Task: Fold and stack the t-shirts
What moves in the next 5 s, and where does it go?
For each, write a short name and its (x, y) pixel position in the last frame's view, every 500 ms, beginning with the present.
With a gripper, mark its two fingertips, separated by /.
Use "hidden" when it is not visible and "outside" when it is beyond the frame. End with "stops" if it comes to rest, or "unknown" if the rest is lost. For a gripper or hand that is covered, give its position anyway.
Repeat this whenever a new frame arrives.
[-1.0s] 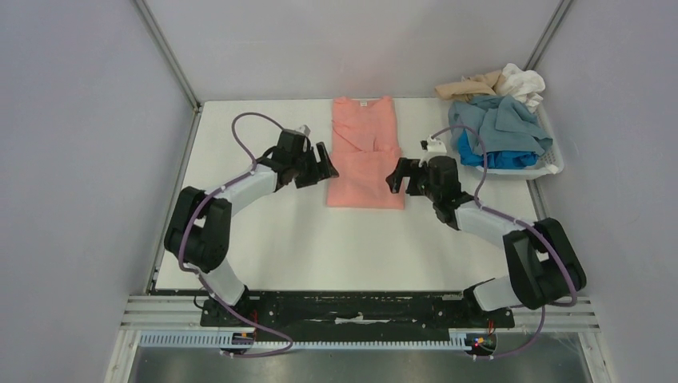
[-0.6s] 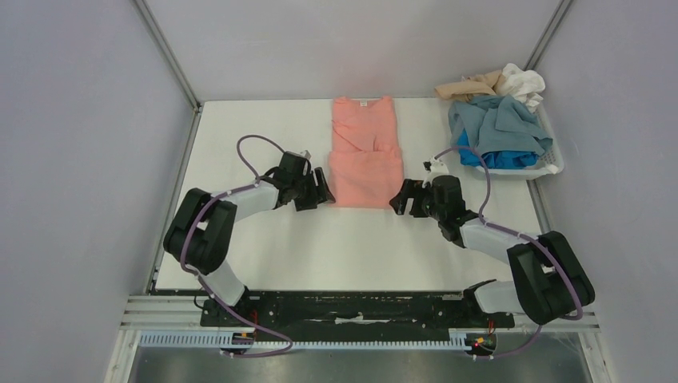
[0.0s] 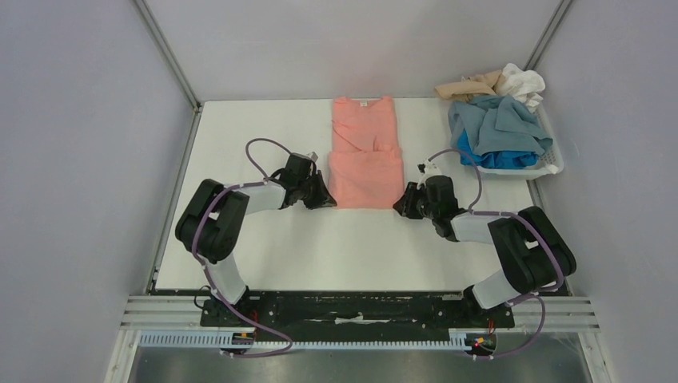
salmon pink t-shirt: (366, 154) (363, 162) (359, 171) (356, 181) (355, 169) (353, 155) (353, 147) stops
robot's left gripper: (335, 203)/(335, 203) (329, 226)/(329, 226) (322, 257)/(322, 257) (331, 211)/(331, 211) (324, 151)/(324, 151) (325, 125)/(325, 125) (317, 130)/(330, 120) (329, 117)/(344, 108) (332, 127)/(346, 118) (325, 127)/(341, 118) (322, 145)/(337, 136)
robot's right gripper: (394, 206)/(399, 206) (396, 230)/(396, 230) (391, 260)/(391, 260) (388, 216)/(388, 216) (387, 157)/(387, 157) (383, 129)/(383, 129) (367, 124)/(382, 124) (361, 117)/(381, 116) (355, 121)/(373, 124) (362, 121)/(383, 123) (389, 159)/(414, 160)

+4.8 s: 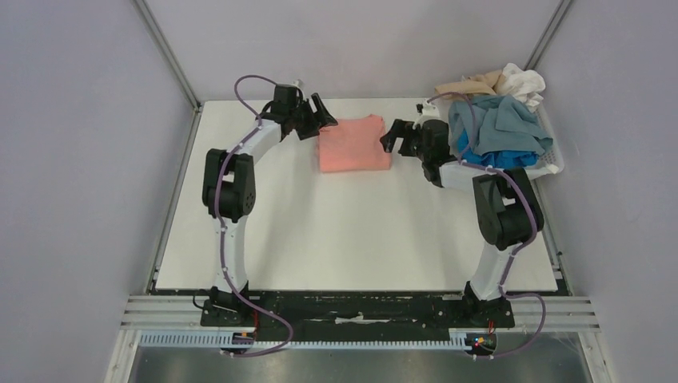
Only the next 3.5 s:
salmon pink t-shirt: (355, 145) (357, 146) (327, 142) (272, 137) (246, 132) (240, 130) stops
robot's left gripper: (320, 132)/(337, 123) (328, 150)/(332, 148) (310, 143)/(310, 143) (246, 136)/(246, 136) (218, 127)/(218, 127) (205, 122)/(225, 114) (269, 153)/(289, 147) (266, 197)/(287, 193)
robot's right gripper: (382, 139)/(405, 140) (394, 157)/(419, 158) (401, 156)/(428, 154) (402, 164)/(430, 162) (401, 170)/(427, 168) (405, 170)/(432, 168) (417, 185)/(447, 185) (423, 198)/(451, 200)

